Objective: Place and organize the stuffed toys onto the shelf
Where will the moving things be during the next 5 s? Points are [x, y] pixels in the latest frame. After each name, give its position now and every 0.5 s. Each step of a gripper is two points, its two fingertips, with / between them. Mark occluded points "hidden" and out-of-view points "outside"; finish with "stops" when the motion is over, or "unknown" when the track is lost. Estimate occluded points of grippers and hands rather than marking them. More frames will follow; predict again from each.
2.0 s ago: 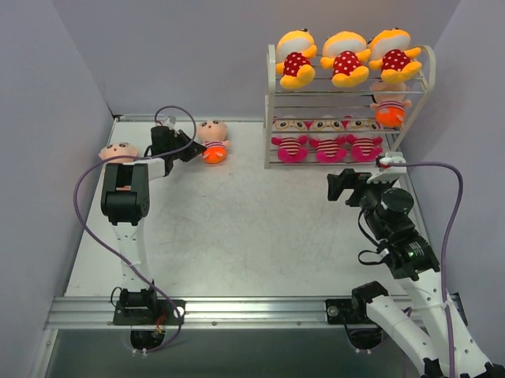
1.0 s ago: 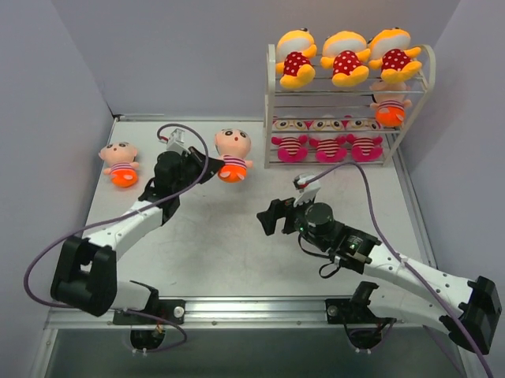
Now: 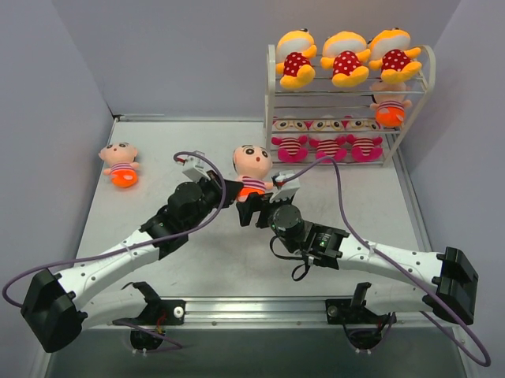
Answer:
boy doll with orange shorts: [252, 172] [255, 173] [258, 176] [266, 179] [294, 170] [320, 153] [334, 139] [348, 125] [353, 115] [354, 109] [355, 106]
robot's left gripper: [241, 183]/[241, 183] [245, 187]/[246, 187] [249, 189]/[249, 189] [238, 188]/[253, 188] [190, 174]/[212, 170] [158, 190]/[184, 186] [154, 200]/[181, 197] stops
robot's right gripper: [237, 204]/[261, 200] [240, 203]/[261, 200] [253, 202]/[255, 202] [263, 204]/[265, 204] [292, 196]/[294, 195] [330, 166]/[332, 166] [350, 148]/[352, 148] [350, 141]/[352, 140] [349, 134]/[351, 134] [350, 131]/[352, 131] [350, 128]/[352, 128]

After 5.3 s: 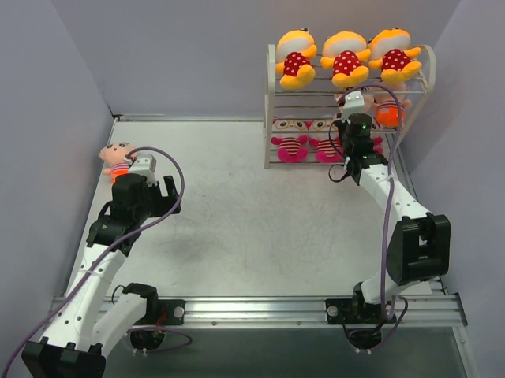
robot's right gripper: [349, 128]/[353, 127] [347, 125]/[358, 123] [345, 124]/[361, 121] [352, 122]/[358, 121] [349, 120]/[352, 120] [346, 119]/[349, 119] [344, 121]/[349, 120] [339, 121]/[353, 119] [336, 121]/[359, 118] [341, 119]/[366, 118] [354, 122]/[377, 131]

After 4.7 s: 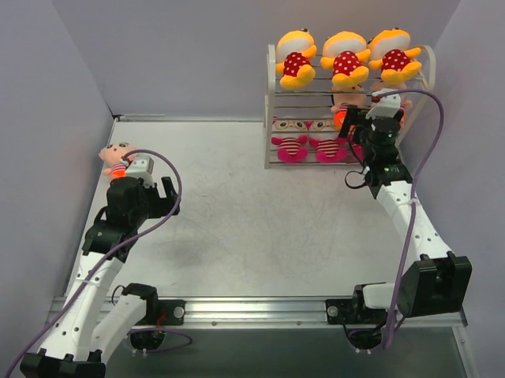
robot's right gripper: [348, 118]/[374, 121] [357, 125]/[374, 136] [351, 119]/[359, 129] [348, 120]/[355, 129] [349, 122]/[352, 125] [351, 117]/[351, 117] [349, 118]/[349, 118] [347, 117]/[351, 120] [348, 113]/[359, 122] [353, 124]/[372, 136] [370, 131]/[400, 142]

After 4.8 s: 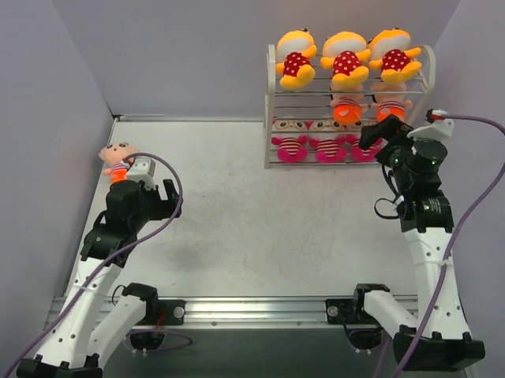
boy doll with orange shorts: [121, 163] [121, 163] [121, 163] [121, 163] [121, 163] [123, 164] [127, 169] [143, 173] [169, 177] [176, 186] [180, 188]
robot's left gripper: [154, 199]/[182, 198] [149, 200]/[176, 197] [138, 195]/[162, 184] [110, 172]/[128, 155] [95, 167]/[115, 153] [105, 165]/[125, 152] [116, 165]/[123, 159] [124, 163]/[129, 157] [159, 175]/[164, 170] [166, 185]/[170, 181] [172, 186]/[175, 183]
robot's right gripper: [364, 128]/[391, 141] [371, 144]/[403, 150] [344, 167]/[374, 165] [333, 178]/[361, 173] [325, 179]/[352, 174] [322, 178]/[349, 172] [318, 179]/[344, 174] [291, 188]/[314, 183] [232, 215]/[255, 205] [204, 229]/[227, 216] [185, 221]/[208, 207]

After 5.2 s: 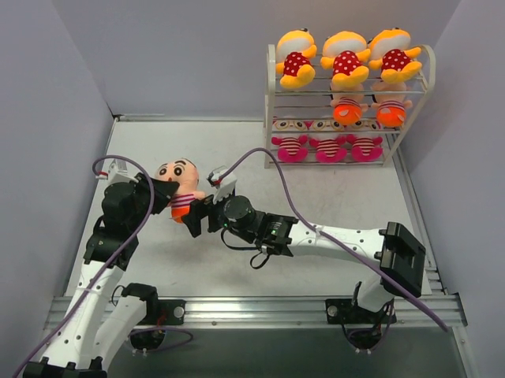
boy doll with orange shorts: [181, 188] [182, 188] [186, 191] [206, 190] [246, 179] [294, 160] [308, 138] [303, 121] [306, 109] [305, 104] [302, 103]
robot's left gripper: [173, 186]/[176, 183] [174, 186]/[178, 183] [180, 188]/[185, 184] [173, 181]/[194, 171] [151, 173]/[177, 165] [143, 191]/[172, 186] [147, 196]/[175, 192] stops
robot's right gripper: [181, 219]/[204, 206] [181, 221]/[199, 210] [190, 218]/[195, 215] [208, 214]/[212, 212] [251, 203]/[254, 202] [291, 184]/[295, 183] [306, 160]/[310, 159] [300, 137]/[303, 137] [303, 128]/[306, 127] [302, 123]/[305, 122] [300, 119]/[304, 119]

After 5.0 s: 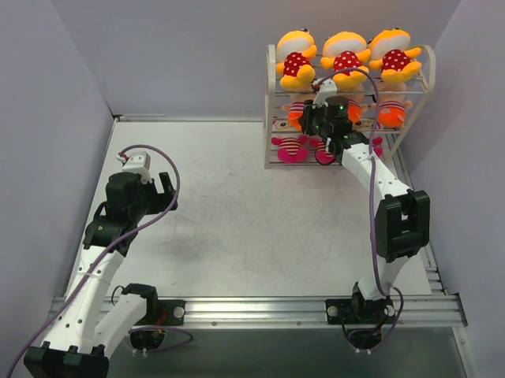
robot's right gripper: [300, 119]/[303, 119] [299, 120]/[304, 119] [295, 119]/[310, 116] [295, 119]/[315, 117] [300, 119]/[320, 122] [306, 120]/[322, 128] [305, 117]/[318, 125] [309, 119]/[312, 121] [310, 116]/[310, 116] [303, 116]/[303, 116] [301, 113]/[301, 113]

